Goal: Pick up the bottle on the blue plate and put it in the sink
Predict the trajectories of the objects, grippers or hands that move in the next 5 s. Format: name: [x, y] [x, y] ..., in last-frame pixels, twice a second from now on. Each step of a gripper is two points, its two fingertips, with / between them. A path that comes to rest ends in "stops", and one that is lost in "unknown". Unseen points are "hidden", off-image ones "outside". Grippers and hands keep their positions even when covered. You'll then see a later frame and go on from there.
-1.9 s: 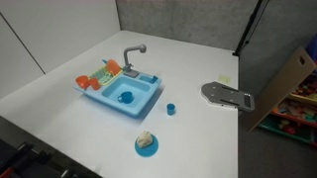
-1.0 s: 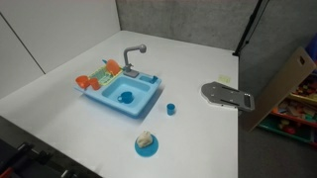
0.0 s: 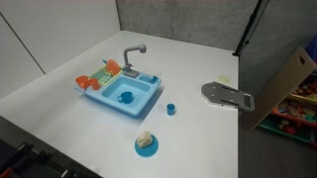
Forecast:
gripper: outside outside [52, 9]/[40, 5] [77, 28]/[67, 22] [85, 40]/[76, 33] [91, 42]/[83, 35] [112, 55]/[106, 45] [125, 72]/[122, 62] [136, 89]/[134, 77] [144, 105]/[142, 91] [143, 126]/[143, 109]

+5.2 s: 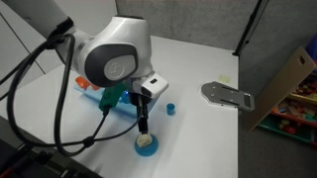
small cream bottle: [145, 139] [145, 139] [145, 139] [145, 139] [145, 139] [145, 138] [146, 125] [145, 109] [139, 93] [136, 88] [132, 86]
gripper: [144, 133]/[144, 115] [145, 137]/[144, 119] [145, 139]/[144, 120] [146, 142]/[144, 124] [147, 145]/[145, 130] [149, 139]/[148, 133] [154, 129]/[152, 123] [150, 110]/[148, 105] [142, 91]/[141, 86] [141, 87]/[140, 83] [137, 87]/[136, 83]

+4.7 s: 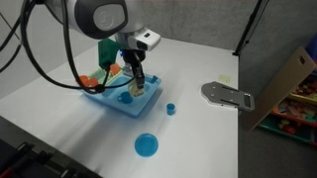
small cream bottle: [136, 89] [128, 84] [119, 76] [113, 69] [115, 71] [116, 75] [117, 78] [118, 81] [118, 84] [119, 86] [119, 87]
gripper: [141, 88]/[139, 84] [133, 84]/[131, 80] [124, 76]/[122, 72] [118, 69]/[116, 66] [120, 71]/[118, 68] [122, 75]/[119, 72] [122, 78]/[120, 75] [122, 81]/[119, 78] [122, 83]/[119, 80] [123, 85]/[120, 82] [125, 87]/[120, 82]

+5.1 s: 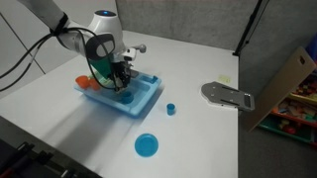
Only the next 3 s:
gripper: [125, 87]/[119, 81] [128, 84]/[119, 75] [130, 73]/[120, 64] [123, 68]/[112, 59] [120, 64]/[108, 56] [113, 52]/[99, 46] [99, 29]/[83, 25]

